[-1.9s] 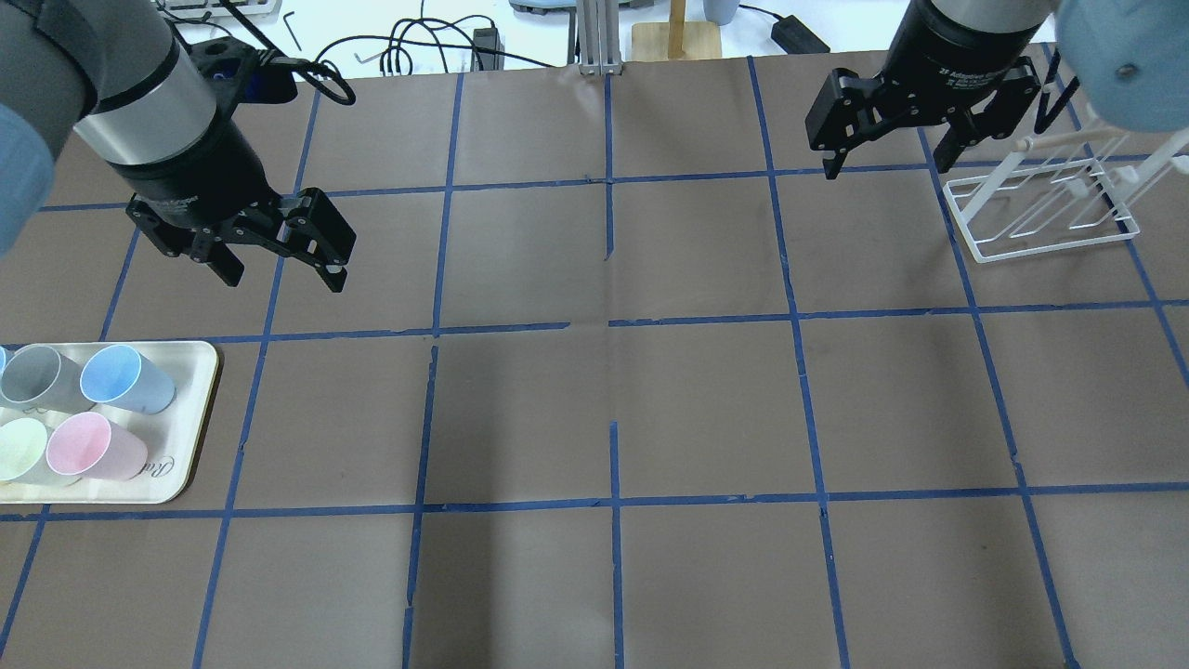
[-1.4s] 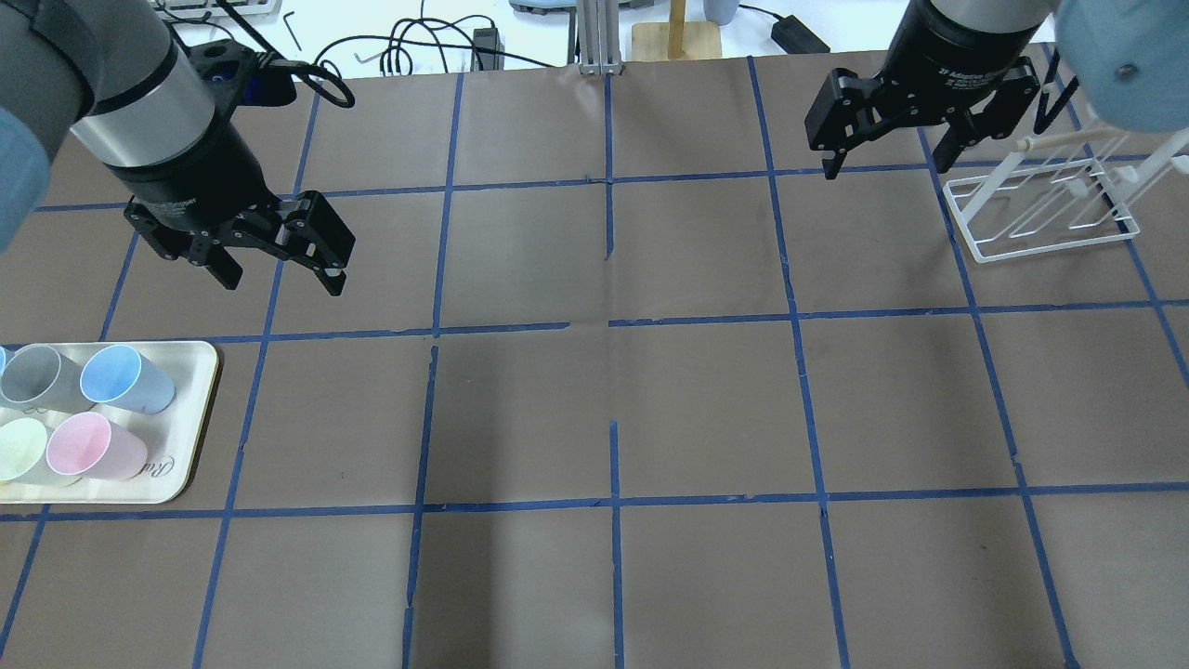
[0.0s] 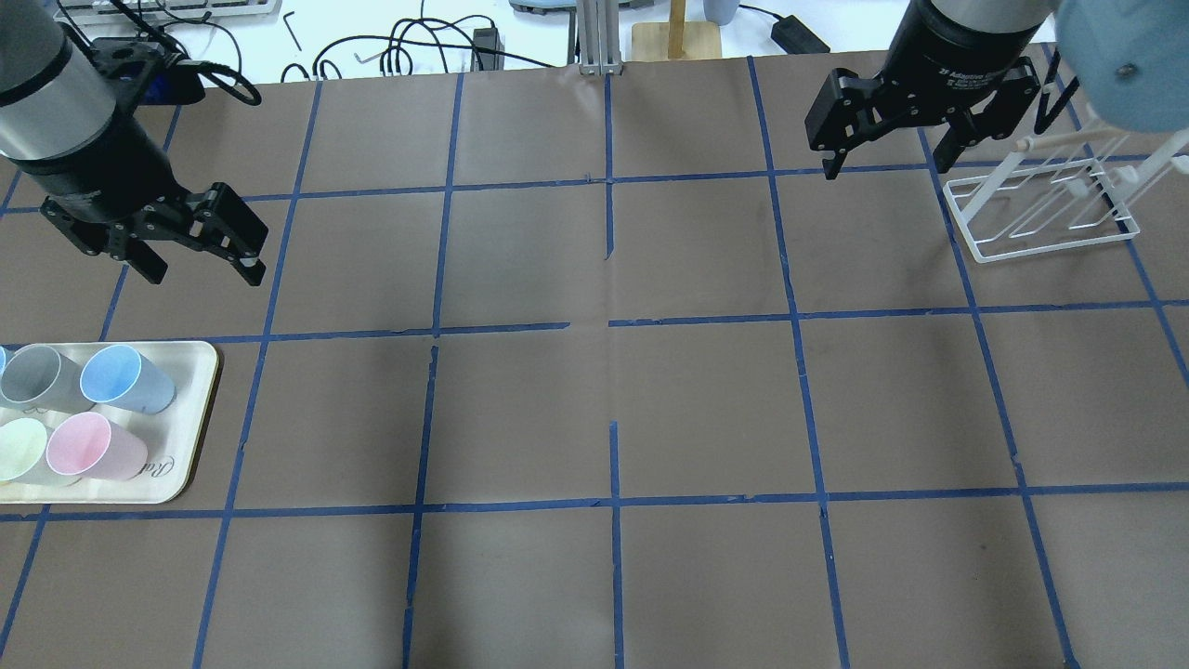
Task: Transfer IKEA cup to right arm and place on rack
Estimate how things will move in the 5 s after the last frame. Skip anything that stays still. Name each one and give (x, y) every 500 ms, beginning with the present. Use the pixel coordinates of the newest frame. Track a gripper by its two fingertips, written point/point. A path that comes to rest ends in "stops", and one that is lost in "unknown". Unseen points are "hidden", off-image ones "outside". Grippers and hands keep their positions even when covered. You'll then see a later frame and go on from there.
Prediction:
light blue cup: (126, 379) (126, 379) (126, 379) (126, 379) (126, 379) (126, 379) (126, 379) (126, 379) (124, 379) (166, 355) (231, 317)
robot's left gripper: (167, 276)/(258, 277) (108, 280)/(189, 286) (46, 293)/(112, 308) (25, 312)/(78, 336) (47, 326)/(92, 352) (64, 344)/(100, 367) (73, 350)/(106, 371) (88, 360)/(112, 376) (107, 373)/(109, 375) (95, 345)/(96, 345) (150, 293)/(151, 293)

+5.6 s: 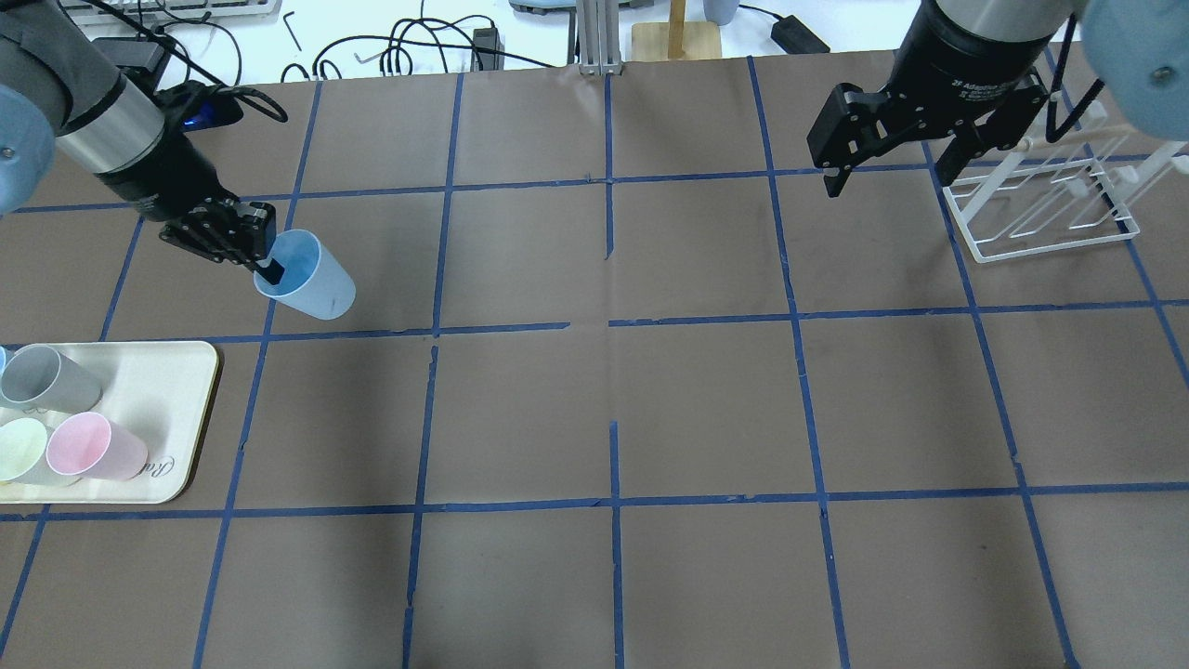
light blue cup: (305, 275) (429, 258) (528, 221) (561, 186) (572, 173) (592, 173) (614, 174) (619, 173) (623, 172) (634, 176) (639, 178)
robot's left gripper: (275, 277)/(277, 277) (400, 271)/(402, 271) (501, 250)/(503, 248) (547, 225)/(547, 223) (564, 214)/(563, 211) (590, 219)/(590, 216) (608, 220)/(607, 217) (612, 213)/(611, 211) (613, 215)/(613, 212) (626, 221)/(625, 218) (631, 223)/(631, 221)
robot's right gripper: (834, 188)/(935, 178) (806, 205)/(887, 175) (774, 179)/(826, 141) (760, 158)/(785, 115) (767, 133)/(770, 72) (749, 103)/(749, 32) (708, 124)/(707, 56) (685, 154)/(683, 90) (671, 170)/(668, 108) (657, 183)/(654, 122) (654, 209)/(651, 150)

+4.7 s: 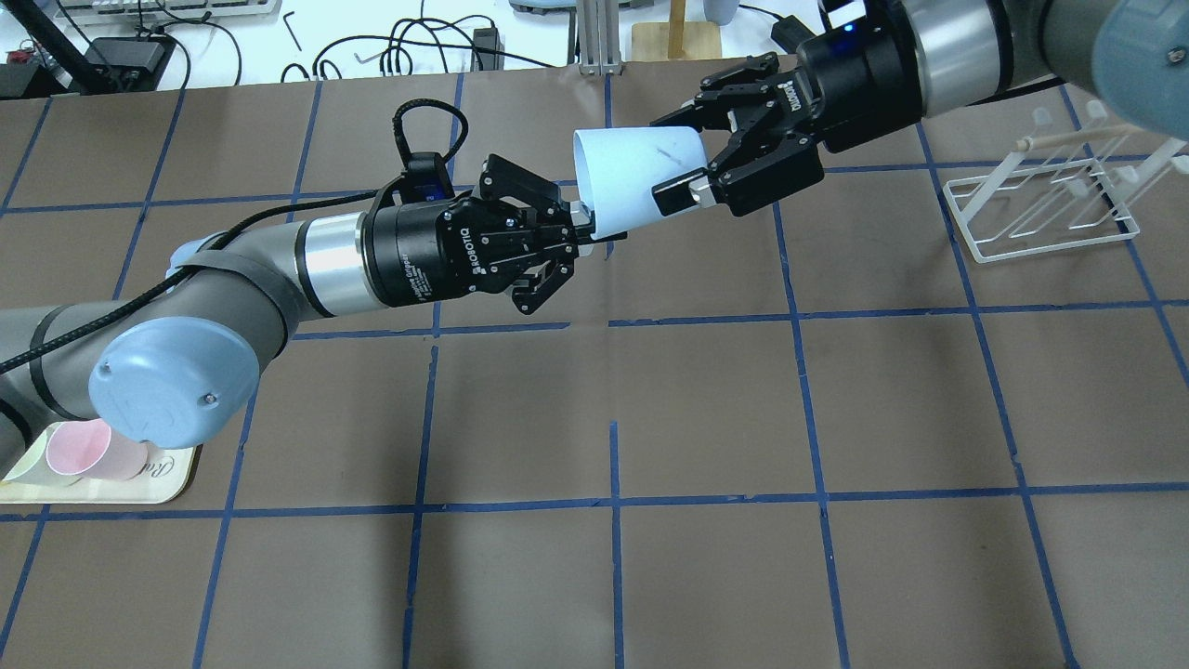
light blue cup: (639, 178) (639, 178) (639, 178) (639, 178) (651, 184) (742, 208) (923, 209) (1125, 201) (1150, 202) (1148, 196) (1113, 184)
robot's left gripper: (630, 223)/(629, 220) (631, 224)/(631, 221) (631, 224)/(631, 221) (629, 244)/(623, 196) (602, 260)/(585, 160) (552, 273)/(549, 179) (460, 289)/(502, 222) (325, 274)/(397, 237) (257, 286)/(344, 268) (286, 290)/(375, 283) (286, 291)/(376, 285)
robot's right gripper: (656, 199)/(652, 139) (652, 209)/(650, 153) (646, 208)/(645, 162) (645, 210)/(644, 166) (654, 213)/(652, 170) (734, 232)/(729, 190) (928, 239)/(920, 193) (1159, 219)/(1156, 165) outside (1171, 206)/(1178, 157) (1134, 193)/(1141, 145)

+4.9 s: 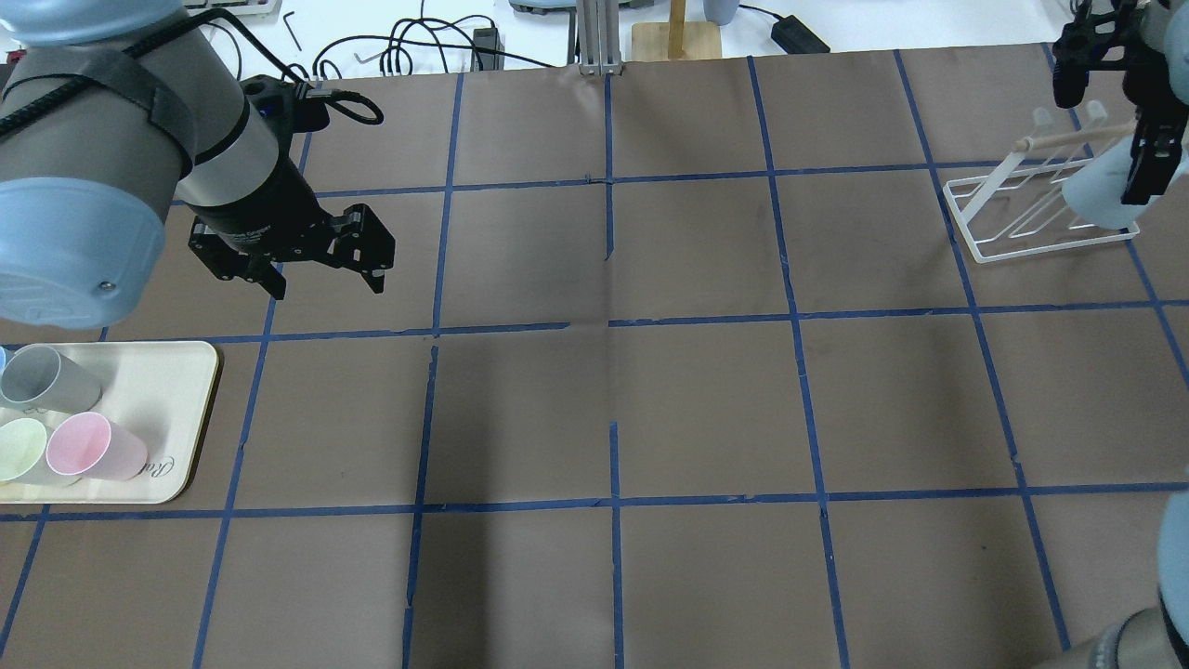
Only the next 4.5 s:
light blue cup: (1115, 184) (1109, 182) (1102, 179) (1090, 184) (1068, 197) (1055, 205) stops
robot's left gripper: (287, 291)/(377, 285) (280, 286)/(371, 280) (282, 289)/(372, 283) (280, 290)/(371, 283) (278, 288)/(369, 282) (274, 288)/(366, 282) stops
robot's right gripper: (1137, 194)/(1143, 146) (1127, 192)/(1134, 145) (1120, 184)/(1128, 137) (1110, 189)/(1118, 143) (1098, 200)/(1107, 145) (1105, 186)/(1114, 122) (979, 176)/(1019, 110) (790, 202)/(872, 167) (812, 189)/(909, 177) (826, 193)/(926, 185)

